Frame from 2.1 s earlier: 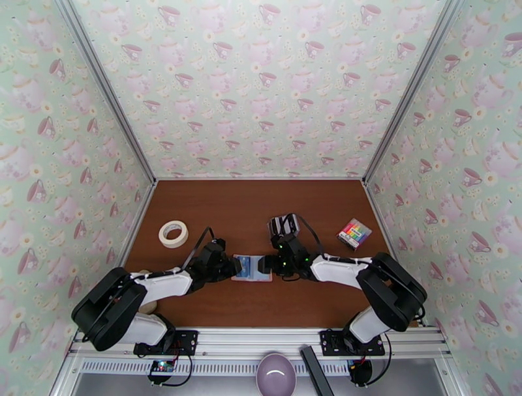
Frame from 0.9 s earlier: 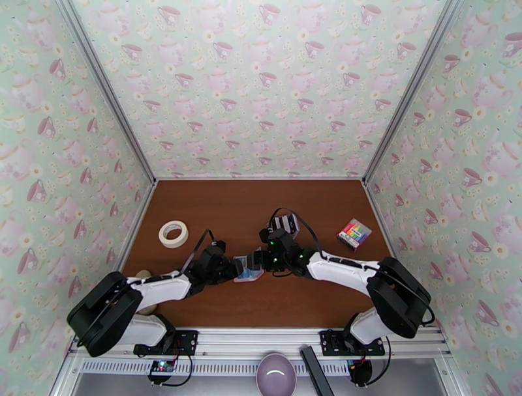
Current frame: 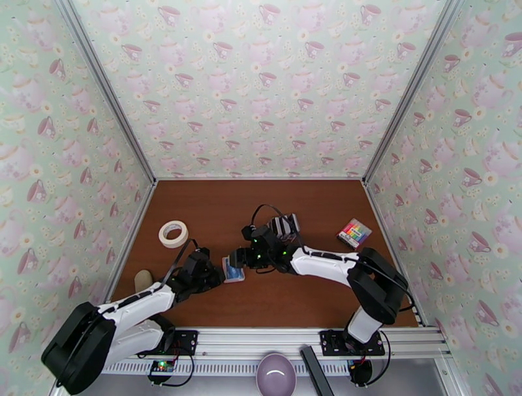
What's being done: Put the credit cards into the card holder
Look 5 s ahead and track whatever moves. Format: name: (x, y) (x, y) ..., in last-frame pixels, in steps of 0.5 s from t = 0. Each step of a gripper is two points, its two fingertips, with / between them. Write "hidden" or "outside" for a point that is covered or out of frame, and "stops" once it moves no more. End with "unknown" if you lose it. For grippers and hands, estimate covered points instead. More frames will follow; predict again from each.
left gripper: (224, 279)/(223, 273) (222, 279)/(219, 271) (222, 278)/(219, 271) (221, 277)/(219, 270) (222, 276)/(219, 269) (224, 272)/(221, 265) (225, 269)/(223, 262) (230, 267)/(228, 260) (236, 264)/(234, 257) stops
right gripper: (239, 267)/(230, 260) (229, 269)/(221, 262) (229, 269)/(220, 263) (228, 269)/(220, 263) (228, 268)/(220, 262) (230, 265)/(222, 258) (233, 262)/(225, 255) (239, 261)/(232, 254) (247, 263)/(243, 257) stops

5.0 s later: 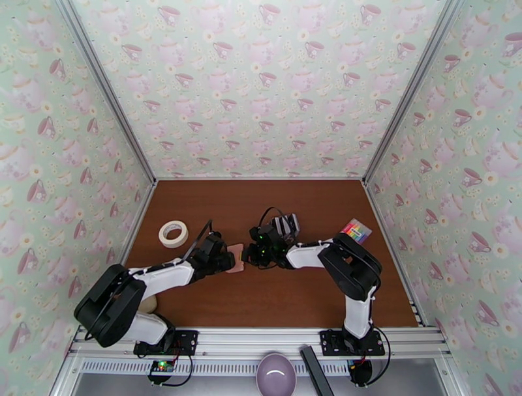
pink card holder: (235, 258) (252, 254) (261, 255) (254, 261) (250, 268) (250, 273) (251, 271) stops
left gripper: (234, 264)/(233, 257) (228, 263)/(227, 256) (223, 266)/(221, 260) (212, 271)/(210, 264) (211, 272)/(209, 266) (221, 272)/(219, 266) (240, 269)/(238, 263) (246, 264)/(246, 258) (247, 262)/(246, 256) (247, 266)/(246, 259) (247, 269)/(245, 262)
right gripper: (246, 263)/(242, 257) (255, 262)/(252, 256) (259, 266)/(255, 262) (241, 287)/(237, 285) (240, 289)/(234, 287) (241, 284)/(233, 282) (258, 264)/(252, 257) (257, 267)/(247, 259) (266, 272)/(248, 260) (269, 276)/(251, 262) (263, 278)/(249, 261)

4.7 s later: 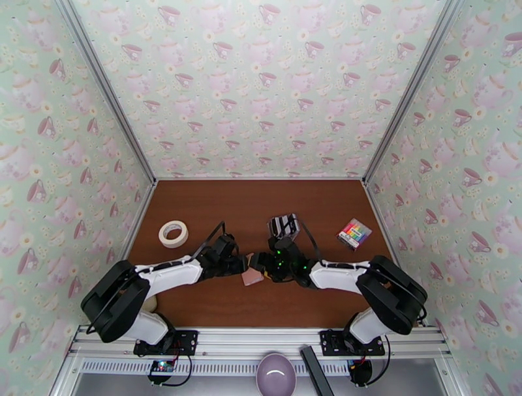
pink card holder: (251, 270) (248, 268) (248, 267) (247, 266) (246, 265) (245, 265) (243, 264) (245, 264) (249, 260) (253, 258) (254, 257)
left gripper: (247, 268)/(246, 262) (246, 269)/(245, 262) (246, 269)/(244, 263) (246, 270)/(244, 263) (245, 270)/(243, 264) (244, 271)/(242, 264) (242, 271)/(242, 265) (244, 267)/(243, 261) (249, 261)/(248, 255) stops
right gripper: (267, 277)/(250, 262) (261, 279)/(248, 261) (261, 276)/(252, 257) (261, 274)/(256, 253) (260, 273)/(257, 251) (258, 273)/(256, 251) (256, 274)/(255, 250) (259, 268)/(254, 246) (268, 262)/(259, 248) (271, 258)/(264, 248) (269, 257)/(266, 249)

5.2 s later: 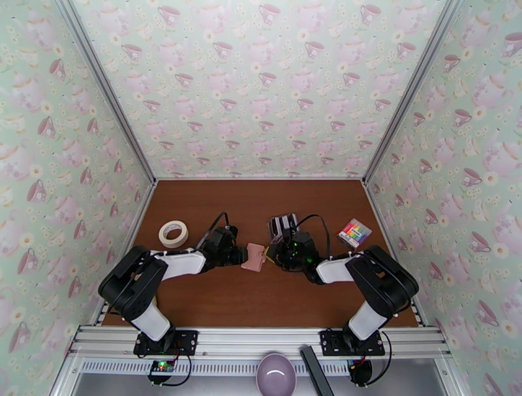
left gripper: (247, 260)/(247, 253) (249, 260)/(249, 253) (250, 262)/(250, 255) (252, 263)/(252, 257) (252, 265)/(252, 259) (252, 267)/(252, 261) (250, 263)/(250, 257) (249, 260)/(249, 253) (249, 253)/(249, 246) (255, 245)/(255, 240) (255, 247)/(255, 241)

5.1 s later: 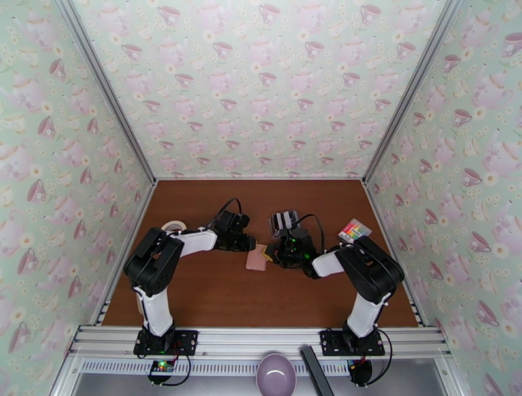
left gripper: (255, 248)/(255, 242) (256, 248)/(256, 242) (258, 248)/(259, 242) (259, 249)/(261, 243) (261, 250)/(262, 244) (260, 252)/(262, 246) (259, 254)/(261, 248) (261, 254)/(263, 248) stops

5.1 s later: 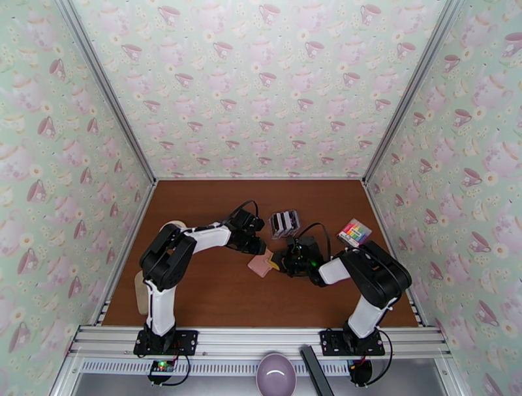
right gripper: (272, 266)/(268, 260) (272, 266)/(269, 260) (272, 265)/(269, 259) (271, 264)/(268, 258) (271, 264)/(267, 259) (269, 265)/(266, 259) (267, 265)/(264, 259) (267, 265)/(263, 259) (267, 264)/(263, 259) (268, 264)/(263, 258) (268, 271)/(254, 259)

